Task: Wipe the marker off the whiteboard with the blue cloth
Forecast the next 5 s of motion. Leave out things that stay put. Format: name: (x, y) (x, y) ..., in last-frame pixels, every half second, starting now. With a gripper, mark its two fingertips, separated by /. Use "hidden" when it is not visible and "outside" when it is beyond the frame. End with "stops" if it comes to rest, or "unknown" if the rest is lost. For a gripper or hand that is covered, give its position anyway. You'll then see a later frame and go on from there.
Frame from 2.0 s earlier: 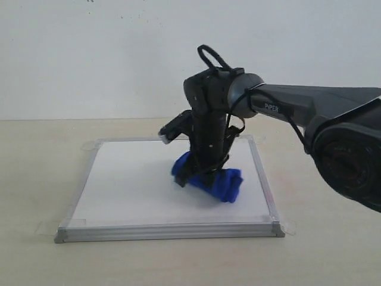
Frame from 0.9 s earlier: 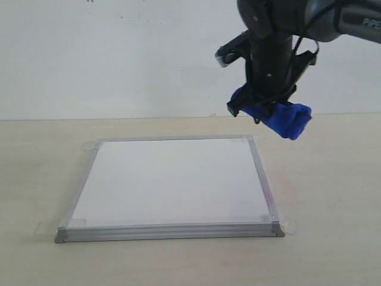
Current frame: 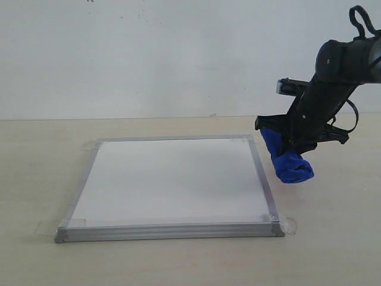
blue cloth: (286, 157) (286, 175) (284, 175) (286, 169) (289, 159) (287, 166) (285, 173) (285, 177) stops
robot's right gripper: (276, 155)/(286, 157) (276, 175)/(286, 177) (275, 175)/(285, 177) (275, 161)/(287, 163) (283, 154)/(287, 154) (282, 156)/(286, 157) (278, 173)/(282, 174) (269, 176)/(294, 181) (274, 148)/(292, 151) (281, 174)/(282, 174) (321, 160)/(322, 160)

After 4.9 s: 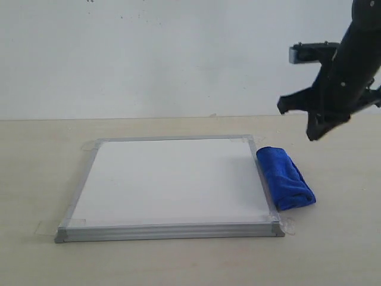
robot's right gripper: (306, 133)/(307, 133) (355, 254)/(356, 254) (347, 241)/(348, 241) (348, 143)/(349, 143) outside outside outside outside stops

